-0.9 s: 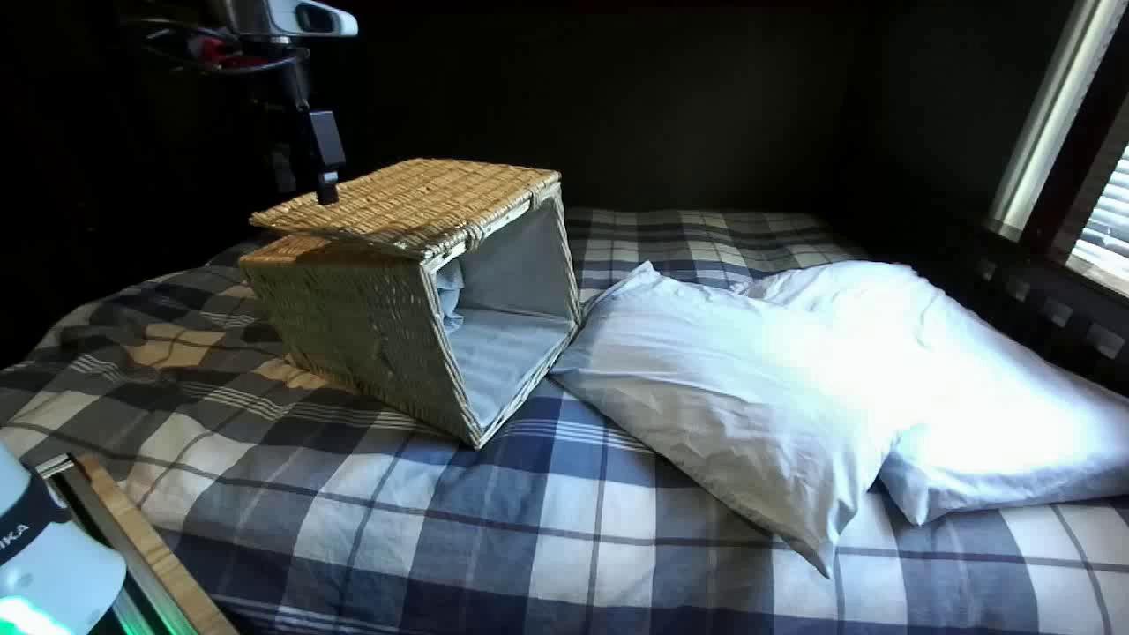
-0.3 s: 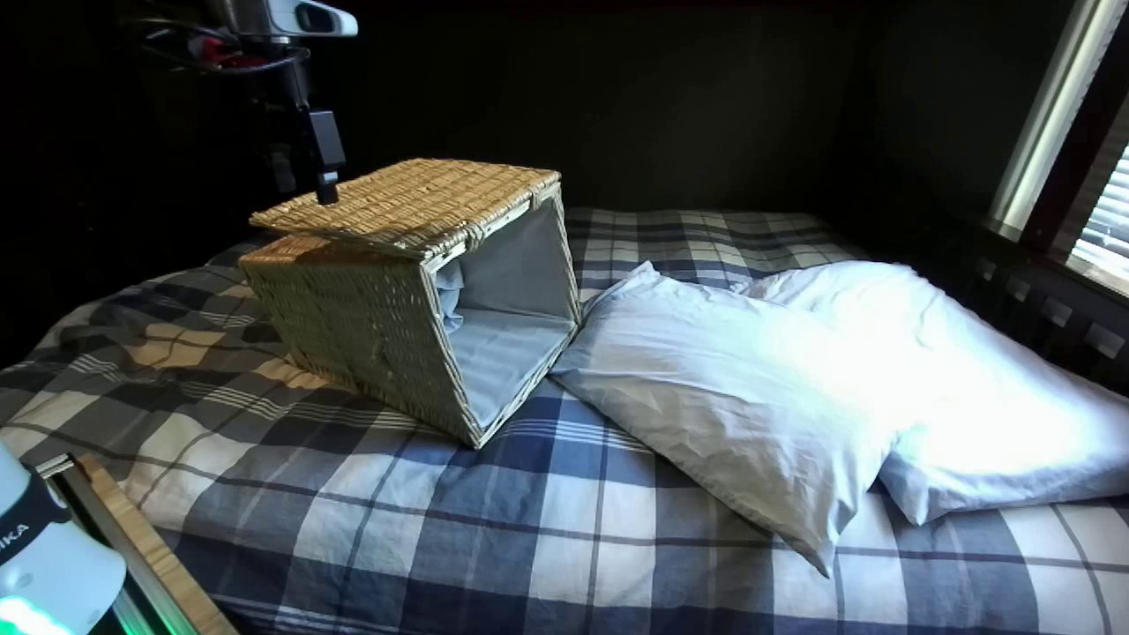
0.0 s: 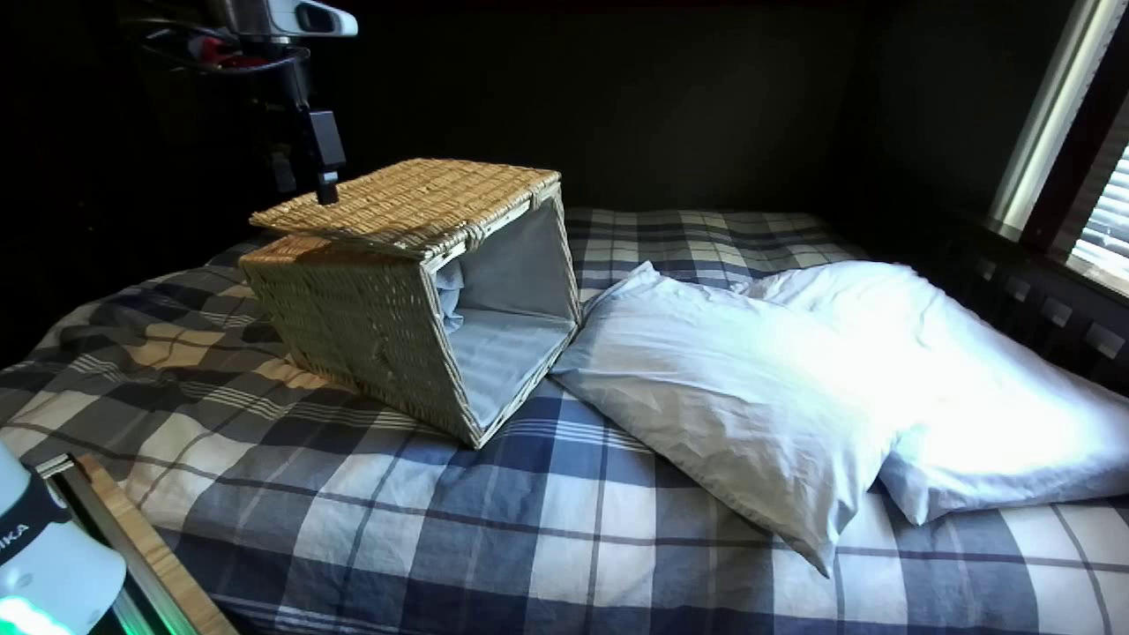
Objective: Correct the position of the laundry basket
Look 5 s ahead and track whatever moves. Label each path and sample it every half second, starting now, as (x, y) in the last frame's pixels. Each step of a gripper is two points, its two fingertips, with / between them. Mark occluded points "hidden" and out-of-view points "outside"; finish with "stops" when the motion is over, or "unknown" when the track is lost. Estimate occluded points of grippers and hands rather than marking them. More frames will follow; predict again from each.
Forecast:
wicker laundry basket: (416, 293) (416, 293) (416, 293) (416, 293) (416, 293) (416, 293) (416, 293) (416, 293) (415, 291) (411, 284) (402, 262)
gripper: (330, 204)/(290, 193) (330, 204)/(290, 193) (338, 198)/(294, 185) (380, 186)/(326, 159) (403, 195)/(345, 158) (441, 227)/(384, 187) (458, 262)/(403, 219) (454, 281)/(410, 232) (438, 263)/(402, 210) (417, 233)/(383, 177) (377, 192)/(340, 131)

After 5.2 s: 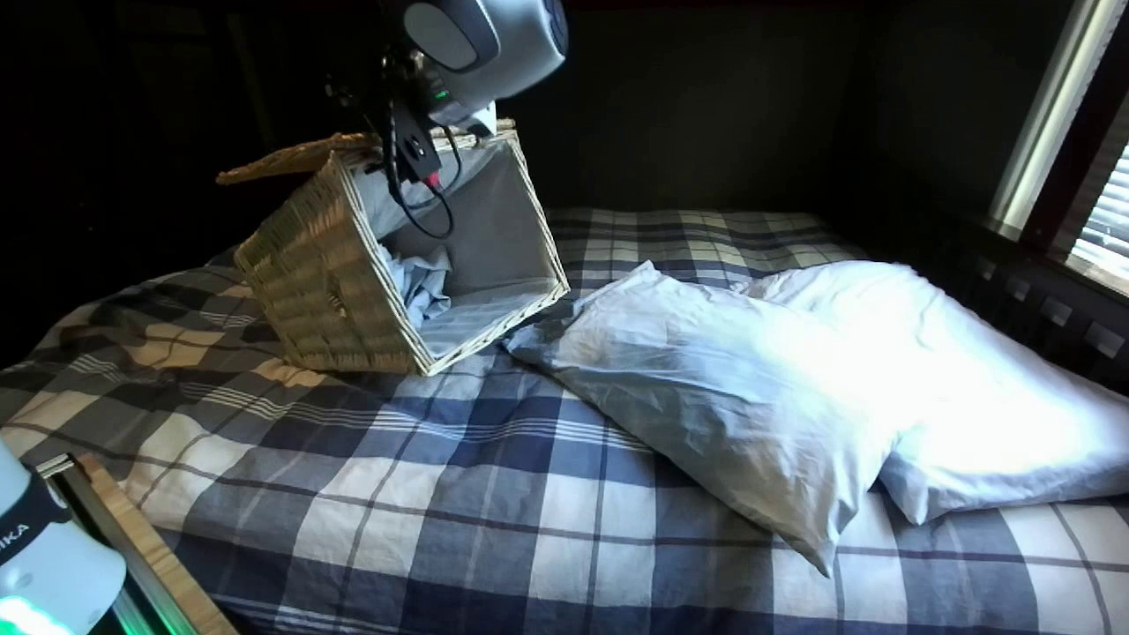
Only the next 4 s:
wicker laundry basket: (397, 250) (358, 215) (322, 196) (302, 193) (280, 196) (260, 201) (264, 208) stops
gripper: (365, 172)/(323, 113) (295, 121)/(239, 71) (212, 93)/(144, 51) (181, 86)/(108, 50) (192, 76)/(119, 47) (252, 127)/(190, 112) (296, 141)/(241, 134) (330, 152)/(278, 155) (292, 157)/(242, 161)

